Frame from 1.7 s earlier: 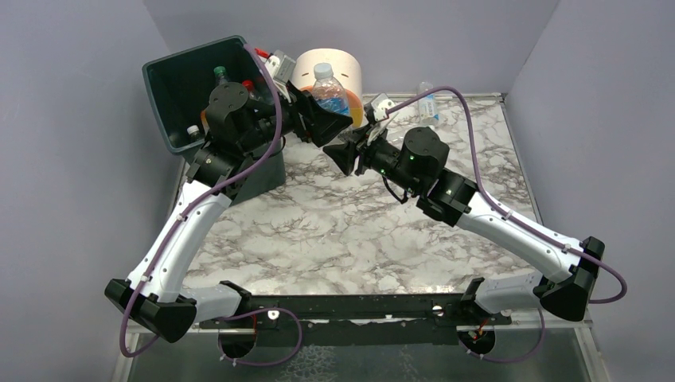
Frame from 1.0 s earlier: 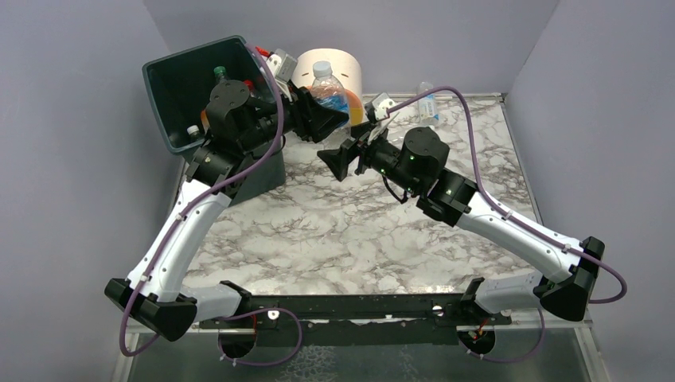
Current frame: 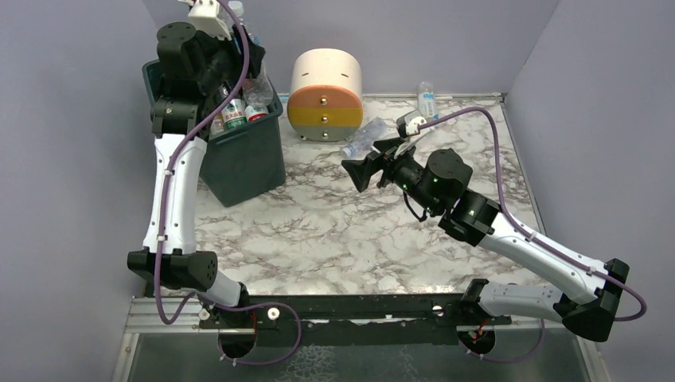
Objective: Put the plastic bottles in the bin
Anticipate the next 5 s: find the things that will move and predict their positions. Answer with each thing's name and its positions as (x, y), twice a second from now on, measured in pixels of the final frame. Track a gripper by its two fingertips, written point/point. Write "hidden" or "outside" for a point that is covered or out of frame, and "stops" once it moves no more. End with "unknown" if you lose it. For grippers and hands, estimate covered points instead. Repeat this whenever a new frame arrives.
water bottle with dark blue label: (250, 57) (220, 91) (190, 124) hidden hidden hidden hidden hidden hidden (190, 125) (190, 125)
clear unlabelled bottle with white cap: (395, 138) (395, 138) (395, 138) (395, 138) (395, 138) (395, 138) (395, 137) (396, 140) (398, 142) (399, 148) (405, 163)
left gripper: (265, 51)/(238, 34) (244, 51)/(217, 27) (224, 51)/(196, 21) (275, 75)/(239, 45) (297, 93)/(261, 59) (298, 94)/(263, 59) (298, 94)/(263, 59) (299, 94)/(263, 59) (303, 97)/(269, 63) (321, 105)/(287, 70) (334, 116)/(301, 79)
right gripper: (342, 163)/(374, 142) (350, 154)/(376, 134) (358, 145)/(378, 126) (374, 126)/(394, 127) (409, 112)/(427, 124) (409, 121)/(429, 145) (404, 125)/(419, 150) (403, 121)/(417, 146) (403, 122)/(415, 144) (404, 130)/(415, 147) (410, 139)/(425, 153)

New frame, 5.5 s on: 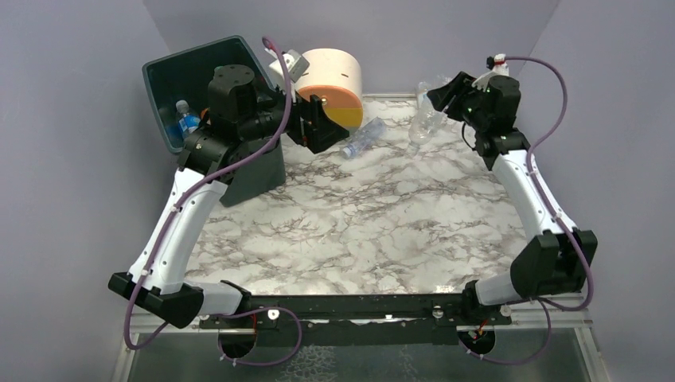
clear unlabelled bottle with white cap: (426, 120) (421, 100) (416, 86) (408, 94) (400, 102) (394, 108) (394, 107) (380, 98) (325, 73) (280, 72) (235, 72)
left gripper: (350, 133)/(316, 96) (372, 148)/(349, 112) (391, 159)/(375, 123) (398, 152)/(378, 118) (404, 144)/(381, 113) (409, 138)/(384, 109) (408, 134)/(383, 109) (395, 125)/(371, 102) (345, 94)/(323, 73) (299, 79)/(276, 55) (254, 63)/(229, 36)
right gripper: (427, 94)/(438, 109) (417, 82)/(434, 108) (406, 75)/(430, 109) (397, 84)/(423, 117) (387, 94)/(415, 125) (380, 101)/(409, 131) (379, 100)/(410, 121) (383, 95)/(416, 82) (402, 86)/(434, 82) (391, 93)/(425, 102) (381, 100)/(415, 121)

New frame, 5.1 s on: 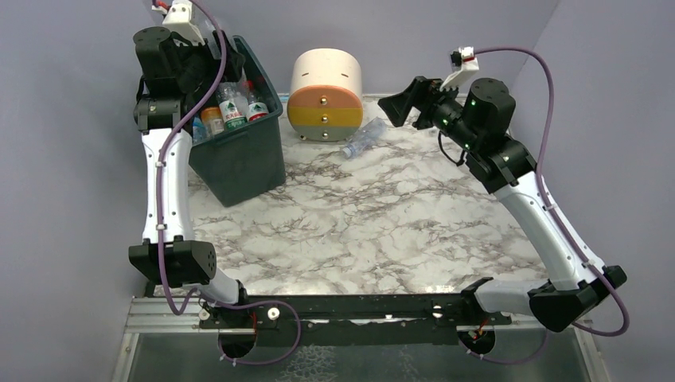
clear unlabelled bottle with white cap: (226, 72) (231, 85) (237, 98) (242, 109) (242, 109) (242, 109) (242, 109) (242, 109) hidden hidden hidden
blue-tinted clear bottle: (365, 137) (365, 137) (365, 137) (365, 137) (365, 137) (365, 137) (364, 137) (365, 145) (376, 145) (394, 135) (409, 115)
left gripper: (245, 60)/(219, 32) (255, 68)/(222, 39) (265, 77)/(225, 46) (274, 84)/(227, 52) (277, 87)/(230, 55) (278, 89)/(231, 57) (281, 89)/(233, 57) (293, 94)/(245, 60) (312, 103)/(264, 66) (331, 112)/(286, 73) (361, 131)/(327, 93)
right gripper: (379, 101)/(413, 126) (378, 104)/(407, 127) (378, 106)/(401, 129) (376, 108)/(395, 131) (371, 113)/(387, 136) (366, 116)/(380, 139) (366, 119)/(376, 137) (368, 128)/(378, 142) (379, 125)/(390, 137) (395, 114)/(407, 124) (407, 96)/(420, 113)

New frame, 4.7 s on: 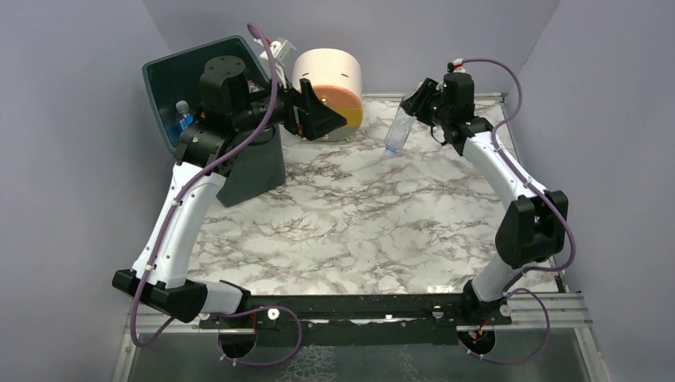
blue-tinted clear bottle: (403, 123) (414, 109) (419, 97) (410, 101) (400, 107) (390, 112) (387, 113) (383, 113) (344, 98) (292, 104) (241, 110)
left gripper: (347, 121)/(306, 79) (371, 137)/(342, 104) (390, 147)/(370, 117) (397, 146)/(378, 117) (399, 144)/(382, 118) (400, 141)/(385, 118) (400, 140)/(385, 118) (394, 139)/(379, 117) (358, 119)/(337, 98) (307, 107)/(285, 81) (255, 95)/(233, 63)
right gripper: (401, 104)/(412, 115) (411, 91)/(425, 112) (415, 80)/(434, 110) (405, 85)/(431, 115) (393, 91)/(421, 120) (382, 98)/(412, 126) (380, 99)/(412, 126) (380, 97)/(420, 121) (394, 90)/(433, 120) (389, 94)/(427, 121) (385, 98)/(421, 123)

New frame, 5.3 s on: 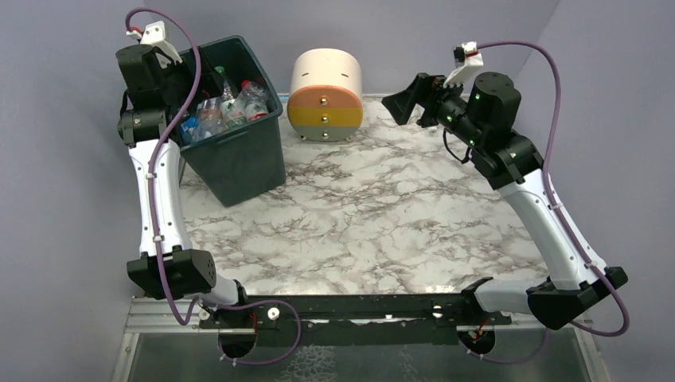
left gripper: (224, 88)/(201, 53) (242, 79)/(207, 48) (277, 84)/(235, 52) (317, 106)/(279, 69) (335, 116)/(300, 76) (339, 118)/(304, 77) (341, 122)/(308, 81) (341, 123)/(312, 82) (341, 125)/(313, 85) (340, 128)/(311, 88) (339, 129)/(310, 90)
right gripper: (382, 100)/(418, 123) (392, 94)/(418, 108) (421, 84)/(440, 92) (415, 91)/(432, 98) (411, 97)/(428, 103) (409, 103)/(425, 109) (407, 107)/(423, 112) (405, 104)/(420, 110) (403, 111)/(417, 115) (402, 125)/(415, 127) (406, 117)/(419, 120)

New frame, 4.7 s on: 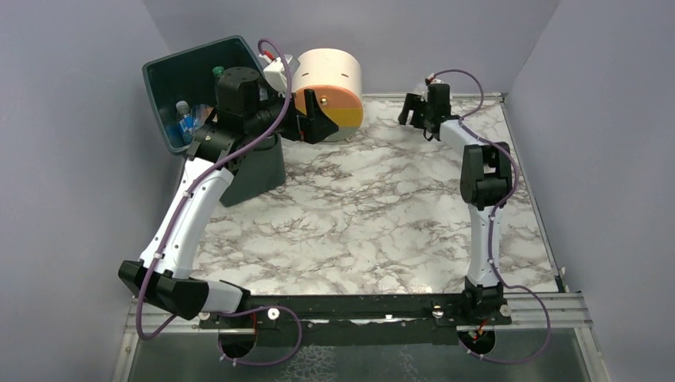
clear bottle with pale blue and white label: (425, 106) (426, 106) (427, 106) (428, 106) (433, 107) (436, 110) (402, 116) (379, 115) (375, 113) (370, 110) (350, 115)
left gripper: (339, 129)/(310, 90) (339, 129)/(310, 90) (339, 130)/(310, 91) (338, 130)/(310, 91) (337, 130)/(307, 92) (338, 136)/(306, 98) (337, 139)/(301, 101) (338, 137)/(299, 100) (341, 124)/(292, 88) (344, 114)/(291, 80) (347, 111)/(295, 78)
right gripper: (400, 123)/(413, 126) (410, 113)/(423, 116) (419, 106)/(432, 109) (420, 115)/(433, 118) (422, 122)/(434, 125) (423, 128)/(435, 132) (395, 142)/(411, 147) (375, 147)/(395, 161) (366, 144)/(393, 143) (359, 141)/(391, 133) (341, 149)/(372, 136)

